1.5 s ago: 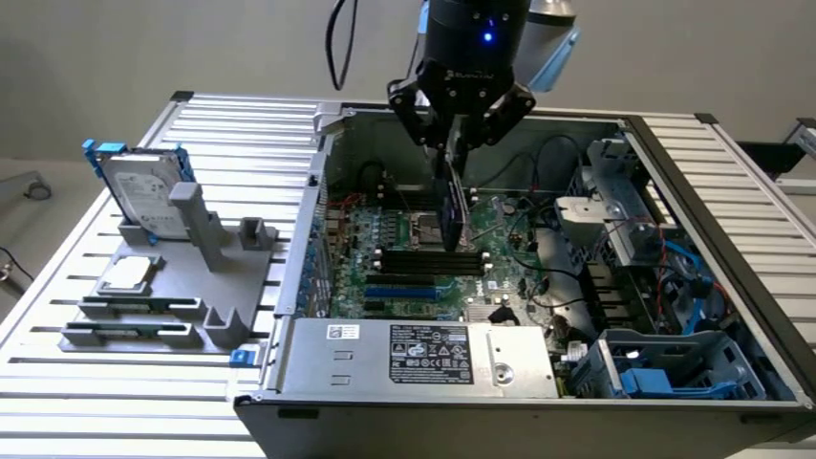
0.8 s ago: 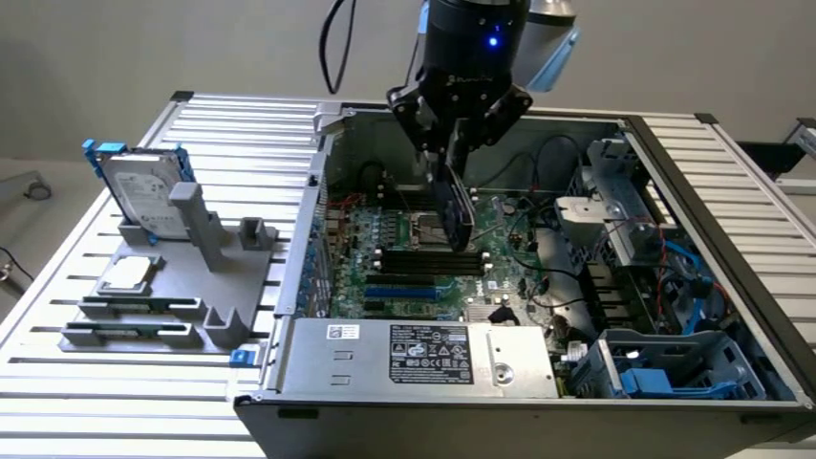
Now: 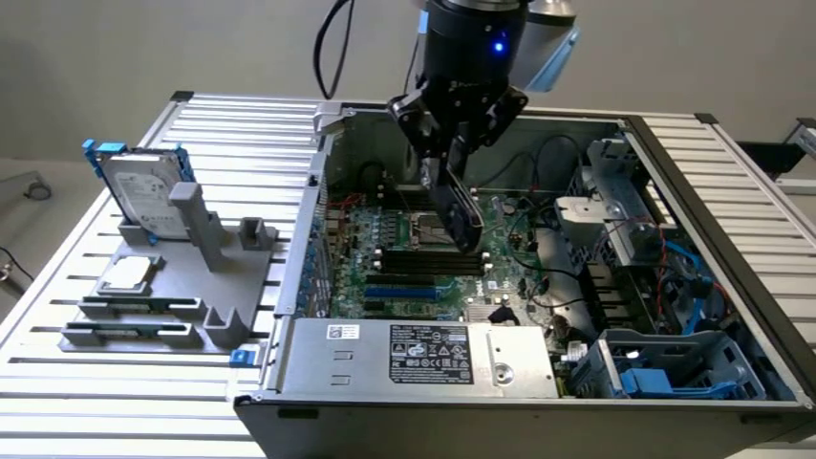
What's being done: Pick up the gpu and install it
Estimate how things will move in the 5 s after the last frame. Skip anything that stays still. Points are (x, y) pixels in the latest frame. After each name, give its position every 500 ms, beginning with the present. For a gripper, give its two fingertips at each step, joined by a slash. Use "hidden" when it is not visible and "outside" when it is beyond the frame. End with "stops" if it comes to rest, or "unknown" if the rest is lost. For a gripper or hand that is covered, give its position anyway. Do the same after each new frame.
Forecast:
gripper: (451, 175)/(437, 179) (450, 177)/(437, 181) (449, 179)/(437, 184) (449, 181)/(437, 187) (448, 183)/(438, 189) (447, 185)/(438, 192) (447, 186)/(439, 194) (446, 188)/(439, 196) (445, 190)/(440, 199) stops

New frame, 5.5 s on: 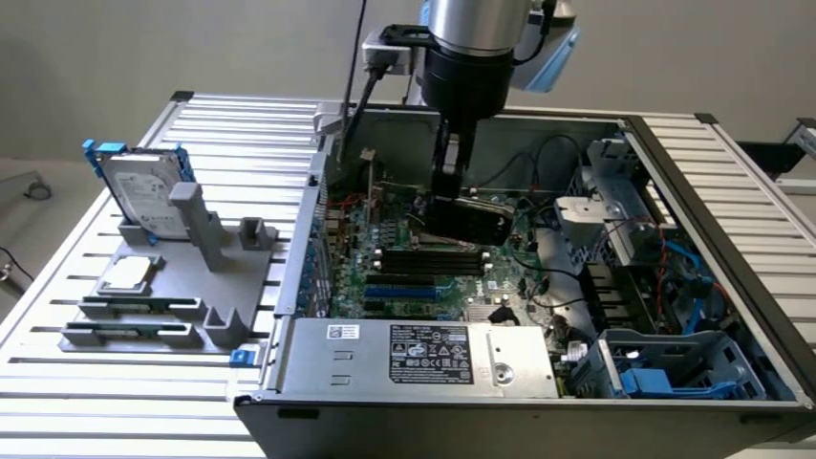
graphics card with black cooler: (444, 214) (444, 217) (443, 220) (442, 223) (437, 229) (432, 234) (427, 240) (422, 246) (420, 251) (417, 258) (415, 259)
gripper: (443, 199)/(442, 209) (442, 202)/(442, 212) (441, 207)/(443, 217) (440, 209)/(442, 219) (435, 212)/(437, 222) (427, 216)/(429, 226) (422, 222)/(423, 233) (420, 230)/(421, 240) (416, 237)/(417, 247) (414, 243)/(414, 254) (414, 244)/(414, 255)

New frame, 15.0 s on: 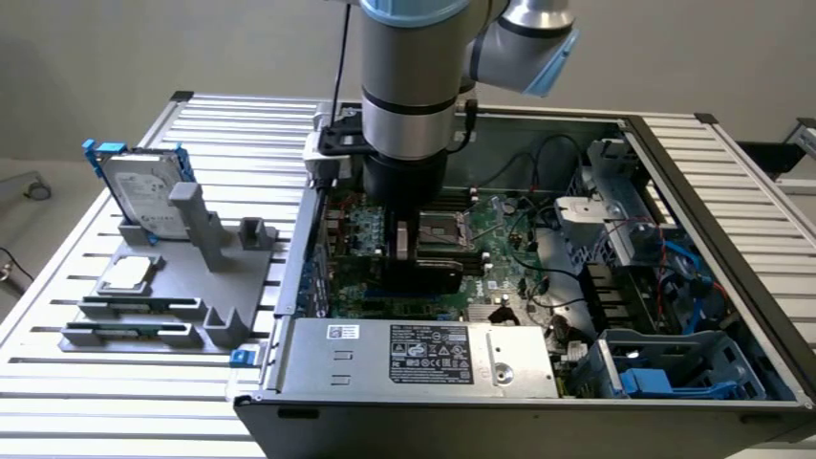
gripper: (397, 261)/(398, 272) (397, 262)/(397, 273) (397, 260)/(397, 274) (397, 255)/(398, 276) (397, 247)/(398, 268) (397, 239)/(398, 260) (397, 245)/(398, 254) stops

